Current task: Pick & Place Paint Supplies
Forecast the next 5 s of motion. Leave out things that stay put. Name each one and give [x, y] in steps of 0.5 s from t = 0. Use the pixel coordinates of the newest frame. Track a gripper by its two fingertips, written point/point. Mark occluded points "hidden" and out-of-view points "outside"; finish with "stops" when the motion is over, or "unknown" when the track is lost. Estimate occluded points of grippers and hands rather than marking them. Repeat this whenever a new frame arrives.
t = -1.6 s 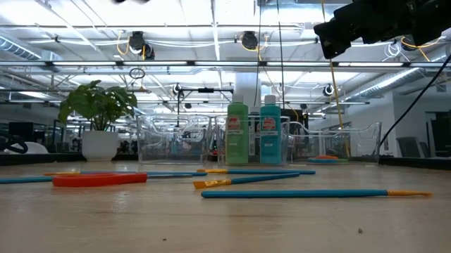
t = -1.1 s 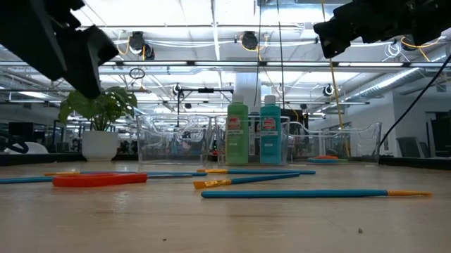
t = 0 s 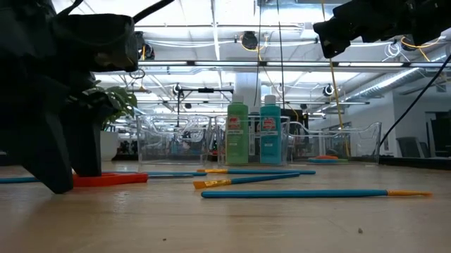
red-handled scissors: [117, 179] [121, 177] [162, 116] [236, 19] [252, 8] [244, 18] [245, 37] [246, 44] [246, 43] [249, 42] [265, 37]
robot's left gripper: [105, 170]/[81, 173] [94, 176]/[92, 176] [140, 92]/[139, 91] outside outside [236, 14]/[236, 14] [233, 37]/[234, 38] [237, 41]/[237, 42] [238, 42]/[238, 42] [239, 45]/[240, 46] [234, 53]/[241, 55]
robot's right gripper: [333, 14]/[316, 28] [333, 14]/[316, 28] [333, 14]/[316, 28] [328, 31]/[312, 44] [310, 27]/[292, 37] [260, 31]/[255, 52] [252, 10]/[248, 38] [241, 30]/[242, 50] [241, 37]/[241, 47] [241, 43]/[241, 45] [262, 39]/[262, 40]

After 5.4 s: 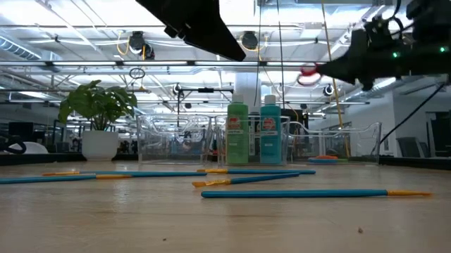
red-handled scissors: [320, 72] [314, 106] [311, 126] [308, 144] [306, 161] stops
blue paintbrush: [256, 171] [256, 171] [256, 171] [256, 171] [256, 171] [256, 171] [256, 171] [256, 171] [253, 143] [250, 115] [228, 88]
robot's left gripper: [239, 45]/[247, 45] [243, 55]/[252, 52] [244, 59]/[253, 54] [244, 59]/[253, 54] [244, 59]/[253, 54] [210, 104]/[217, 103] [213, 154]/[217, 157] [215, 163]/[217, 164] [214, 165]/[214, 165] [219, 131]/[219, 131] [200, 75]/[200, 75]
robot's right gripper: [316, 67]/[316, 68] [312, 100]/[313, 100] [310, 121]/[314, 122] [300, 104]/[308, 106] [301, 70]/[295, 76] [319, 72]/[307, 78] [319, 73]/[308, 79] [320, 74]/[308, 80] stops

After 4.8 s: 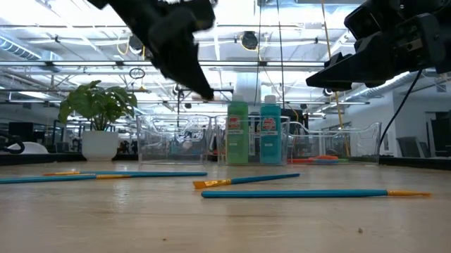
blue paintbrush: [249, 98] [197, 73] [176, 65] [174, 79] [203, 57] hidden hidden hidden hidden hidden hidden
robot's left gripper: [216, 88]/[216, 88] [175, 65]/[175, 65] [163, 59]/[163, 58] [164, 73]/[164, 73] [184, 64]/[184, 64] outside outside outside outside outside [166, 8]/[166, 8]

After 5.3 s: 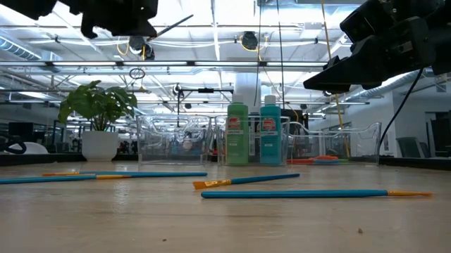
blue paintbrush: [170, 28] [179, 63] [178, 98] [175, 115] [177, 116] [176, 135] [174, 161] stops
robot's left gripper: [158, 24]/[158, 24] [169, 57]/[169, 57] [168, 89]/[168, 89] [165, 107]/[165, 107] [166, 111]/[166, 110] [166, 110]/[169, 109] [174, 104]/[179, 103] [203, 76]/[206, 63] [149, 116]/[139, 107] [101, 139]/[86, 136] [74, 151]/[58, 150]

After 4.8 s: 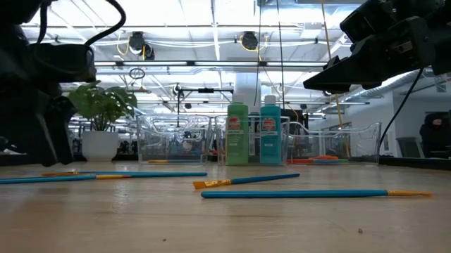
blue paintbrush: [118, 173] [118, 173] [118, 173] [123, 170] [139, 149] [175, 86] [203, 40] [196, 20] hidden hidden hidden
robot's left gripper: [80, 148]/[64, 147] [71, 161]/[57, 161] [66, 165]/[62, 166] [66, 164]/[66, 164] [93, 140]/[93, 140] [134, 79]/[134, 79] [174, 45]/[174, 45] [172, 24]/[172, 23] outside outside outside
robot's right gripper: [316, 79]/[306, 85] [316, 79]/[306, 85] [316, 79]/[306, 85] [316, 80]/[306, 86] [316, 80]/[306, 86] [316, 80]/[306, 86] [319, 85]/[309, 92] [322, 88]/[313, 95] stops

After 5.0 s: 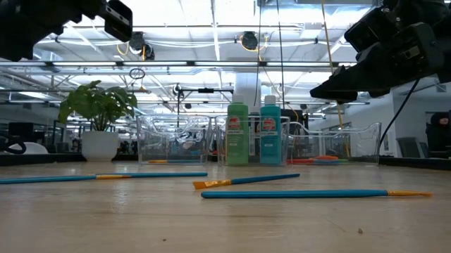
blue paintbrush: hidden hidden hidden hidden hidden hidden [183, 18] [180, 34] [178, 65] [180, 88] [178, 108]
robot's left gripper: outside outside outside outside outside outside [166, 14]/[166, 14] [164, 34]/[164, 34] [163, 60]/[163, 60] [171, 83]/[171, 83] [169, 92]/[169, 92]

